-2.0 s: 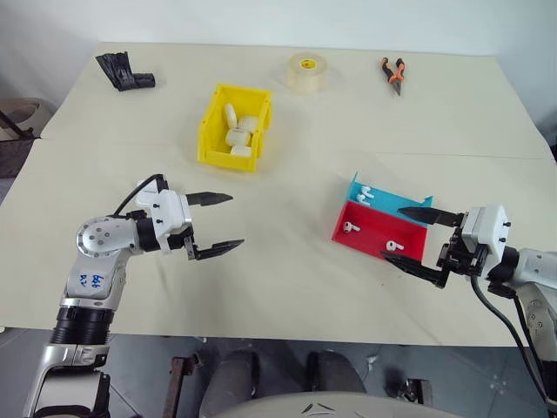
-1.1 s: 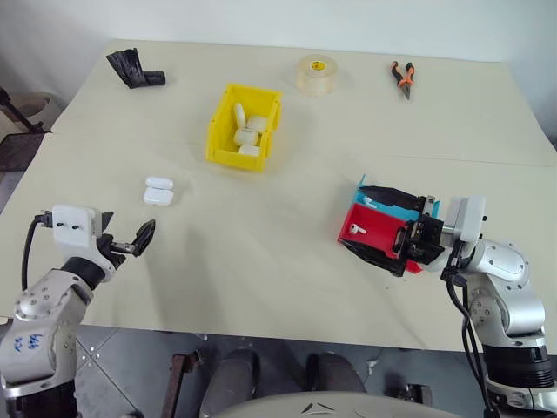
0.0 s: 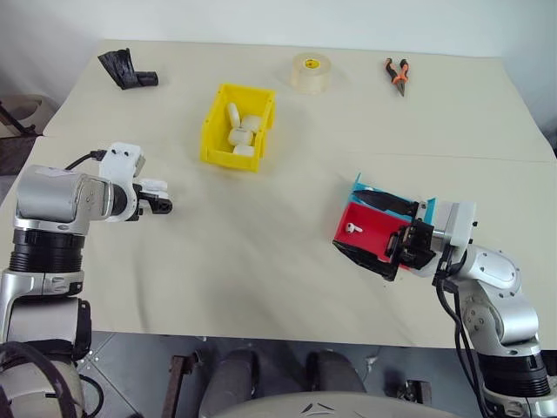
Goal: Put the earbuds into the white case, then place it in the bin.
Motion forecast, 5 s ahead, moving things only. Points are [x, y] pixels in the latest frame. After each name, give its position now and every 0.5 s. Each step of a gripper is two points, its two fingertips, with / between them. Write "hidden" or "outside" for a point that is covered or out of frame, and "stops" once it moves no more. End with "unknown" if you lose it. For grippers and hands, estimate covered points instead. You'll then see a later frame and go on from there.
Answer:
white earbud charging case: [154, 192] [153, 193] [198, 212] [296, 219] [329, 246] [329, 249] [330, 249] [328, 247] [329, 246] stops
white earbud: hidden hidden [395, 247] [401, 250] [399, 248] [404, 250] [404, 250] [404, 250] [402, 250] [400, 250] [401, 234]
left gripper: [136, 199]/[171, 207] [141, 198]/[168, 204] [191, 210]/[212, 226] [289, 209]/[313, 241] [328, 226]/[340, 273] [328, 229]/[339, 276] [329, 230]/[342, 277] [328, 229]/[340, 276] [328, 228]/[341, 274] stops
right gripper: [352, 192]/[332, 241] [350, 194]/[330, 242] [358, 195]/[337, 243] [423, 202]/[393, 246] [462, 229]/[435, 268] [419, 232]/[400, 270] [409, 239]/[399, 266] [404, 242]/[398, 258] [402, 244]/[397, 256] [400, 246]/[396, 254] [399, 228]/[395, 238]

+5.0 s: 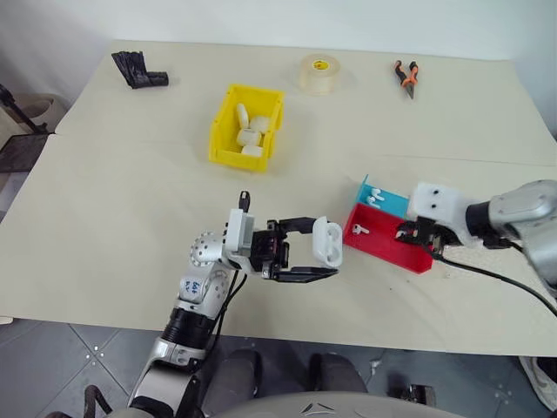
white earbud charging case: [327, 242] [323, 237] [324, 233] [323, 230] [320, 229] [319, 230] [319, 228] [309, 228] stops
white earbud: [401, 234] [382, 203] [355, 206] [336, 211] [330, 215] [328, 220] [327, 221] [316, 221] stops
left gripper: [326, 225]/[339, 271] [322, 221]/[333, 266] [321, 218]/[332, 261] [321, 217]/[331, 259] [320, 216]/[331, 258] [319, 216]/[331, 259] [317, 214]/[329, 257] [307, 214]/[318, 255] [311, 215]/[324, 255] stops
right gripper: [399, 228]/[395, 238] [383, 193]/[376, 206] [356, 196]/[347, 208] [339, 200]/[328, 212] [335, 195]/[320, 214] [340, 183]/[313, 221] [414, 198]/[381, 238] [441, 197]/[412, 234] [407, 167]/[386, 196] [382, 175]/[370, 202] [369, 180]/[361, 200]

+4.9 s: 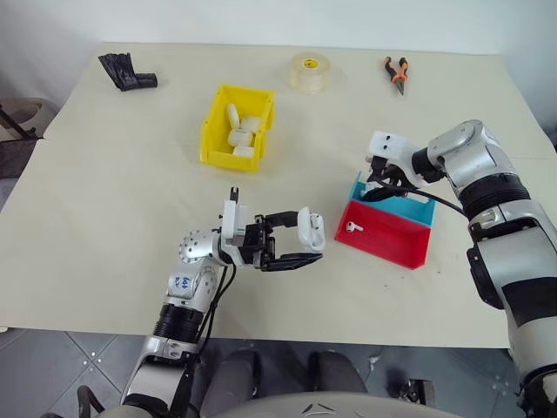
white earbud charging case: [311, 230] [311, 228] [312, 227] [312, 227] [311, 227] [311, 228] [311, 229] [312, 226] [317, 215] [320, 202] [320, 204]
white earbud: [318, 222] [318, 220] [319, 219] [318, 219] [317, 218] [317, 220] [317, 220] [318, 217] [323, 207] [327, 193] [326, 196]
white earbud: [365, 196] [365, 194] [364, 194] [362, 196] [360, 195] hidden hidden [381, 179] [374, 163] [338, 189] [327, 206]
left gripper: [308, 217]/[323, 255] [308, 215]/[323, 254] [309, 214]/[324, 253] [309, 214]/[324, 253] [309, 214]/[324, 252] [308, 215]/[323, 254] [308, 216]/[323, 255] [309, 213]/[324, 252] [313, 204]/[329, 241] [317, 194]/[333, 229] [317, 195]/[333, 232]
right gripper: [369, 180]/[361, 199] [369, 180]/[362, 200] [367, 181]/[361, 201] [366, 185]/[361, 203] [361, 186]/[357, 201] [360, 189]/[357, 196] [360, 188]/[358, 195] [377, 176]/[373, 185] [375, 154]/[369, 165] [341, 180]/[334, 189] [334, 191]/[326, 204]

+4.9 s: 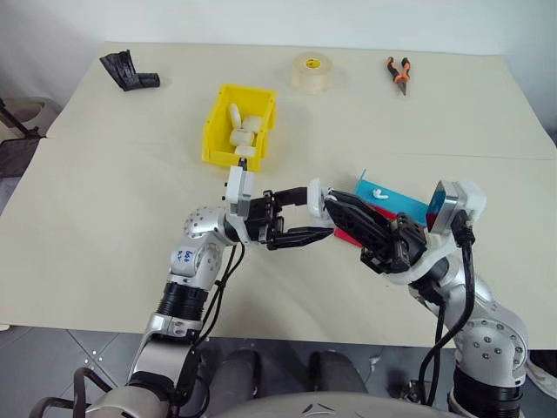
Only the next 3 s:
white earbud charging case: [320, 203] [319, 209] [318, 215] [308, 213] [297, 195] [276, 160] [248, 115]
white earbud: [326, 194] [325, 201] [325, 207] hidden hidden hidden hidden
white earbud: [327, 204] [326, 214] [324, 225] hidden hidden hidden hidden
left gripper: [318, 194]/[334, 231] [317, 198]/[330, 236] [316, 202]/[326, 241] [303, 199]/[313, 234] [290, 183]/[305, 213] [265, 154]/[290, 175] [236, 113]/[262, 123]
right gripper: [331, 191]/[324, 201] [349, 193]/[337, 214] [367, 196]/[351, 227] [378, 197]/[364, 222] [387, 197]/[373, 216] [406, 185]/[386, 206] [418, 174]/[384, 206]

